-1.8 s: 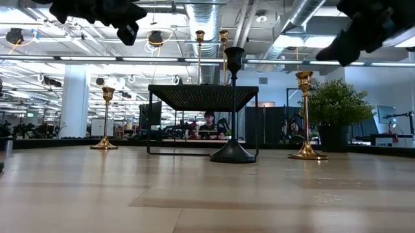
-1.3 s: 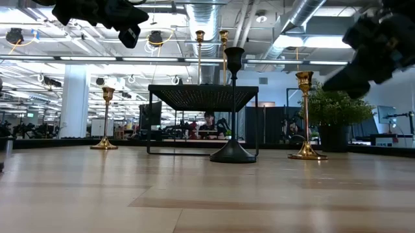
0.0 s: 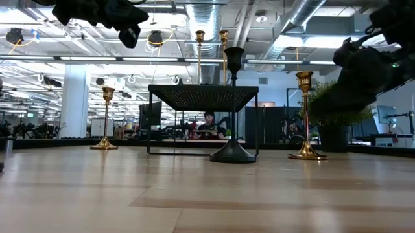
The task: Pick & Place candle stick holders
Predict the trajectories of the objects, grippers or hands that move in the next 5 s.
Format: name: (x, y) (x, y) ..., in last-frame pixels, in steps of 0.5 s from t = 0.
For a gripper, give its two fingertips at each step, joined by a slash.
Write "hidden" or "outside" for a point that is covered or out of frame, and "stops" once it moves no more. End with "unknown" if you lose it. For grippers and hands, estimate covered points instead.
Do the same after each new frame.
gold candlestick holder with wide cup: (306, 116) (306, 116) (305, 116) (307, 92) (297, 48) (273, 35) (256, 42) (242, 51) (228, 60) (227, 62) (226, 64)
robot's right gripper: (311, 107)/(311, 112) (299, 109)/(301, 114) (298, 109)/(298, 110) (296, 91)/(296, 91) (291, 36)/(291, 36) (267, 24)/(267, 24) (250, 32)/(250, 32) (233, 39)/(233, 39) (224, 54)/(224, 54) (222, 59)/(222, 59) (222, 59)/(222, 59)

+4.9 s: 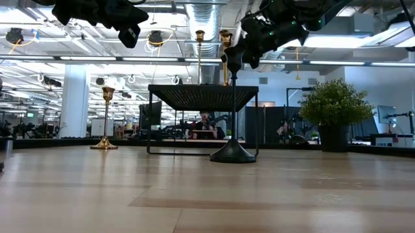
gold candlestick holder with wide cup: (226, 64) (226, 64) (225, 62) (221, 56) (224, 60) stops
robot's right gripper: (222, 59)/(222, 59) (223, 61)/(223, 61) (221, 60)/(221, 60) (215, 48)/(215, 48) (220, 59)/(220, 59) (221, 60)/(221, 64) (247, 40)/(247, 47) (297, 29)/(294, 34) (301, 52)/(297, 57) (288, 75)/(283, 81) (264, 83)/(259, 90)

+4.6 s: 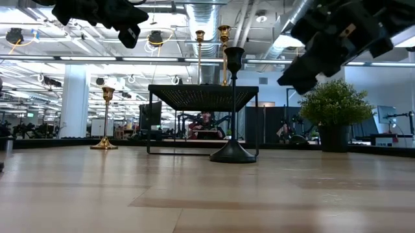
black candlestick holder: (233, 107) (233, 107) (233, 107) (235, 104) (235, 104) (237, 105) (267, 69) (259, 64) (247, 61) (236, 58) (228, 59)
black perforated metal shelf: (203, 118) (203, 118) (196, 118) stops
robot's right gripper: (286, 76)/(280, 82) (261, 85)/(257, 91) (236, 89)/(233, 95) (237, 84)/(234, 92) (236, 86)/(233, 93) (236, 91)/(236, 92) (264, 59)/(264, 59) (274, 37)/(274, 37) (252, 28)/(252, 28) (235, 49)/(235, 49) (225, 55)/(225, 55)

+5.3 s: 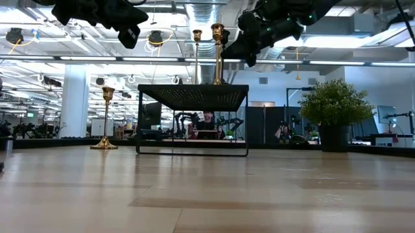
black candlestick holder: (222, 61) (221, 60) (220, 59) (219, 59) (215, 58) (210, 67) (208, 65) (209, 66) (208, 67) stops
robot's right gripper: (222, 55)/(222, 55) (220, 52)/(220, 52) (219, 54)/(219, 54) (219, 53)/(219, 53) (216, 50)/(216, 50) (209, 61)/(209, 61) (208, 59)/(208, 59) (208, 60)/(208, 60) (204, 67)/(204, 67) (206, 67)/(206, 67) (206, 68)/(207, 70)

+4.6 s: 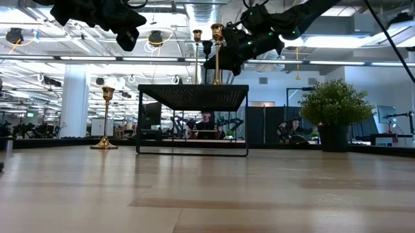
robot's left gripper: (145, 22)/(145, 22) (144, 22)/(144, 22) (144, 22)/(144, 22) (144, 22)/(144, 22) (144, 23)/(144, 22) (144, 22)/(144, 22) (144, 23)/(144, 22) (144, 23)/(144, 22) (140, 36)/(140, 36) (140, 40)/(140, 40) outside
robot's right gripper: (205, 66)/(205, 66) (206, 67)/(207, 70) (215, 62)/(216, 65) (244, 48)/(244, 52) (267, 33)/(265, 38) (265, 66)/(264, 71) (254, 90)/(254, 90) (236, 101)/(236, 101) (236, 104)/(236, 104) (235, 101)/(235, 101) (251, 39)/(251, 39)

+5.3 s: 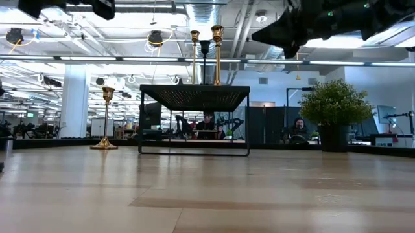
robot's left gripper: outside outside (104, 26)/(104, 26) (119, 41)/(119, 41) (119, 35)/(119, 35) stops
robot's right gripper: (253, 37)/(253, 37) (254, 55)/(254, 55) (253, 48)/(253, 48) (252, 49)/(252, 49) (238, 56)/(238, 56) (217, 65)/(220, 67) (218, 64)/(224, 70) (218, 59)/(222, 64) (218, 57)/(222, 62) (217, 54)/(221, 59) (212, 63)/(215, 67)

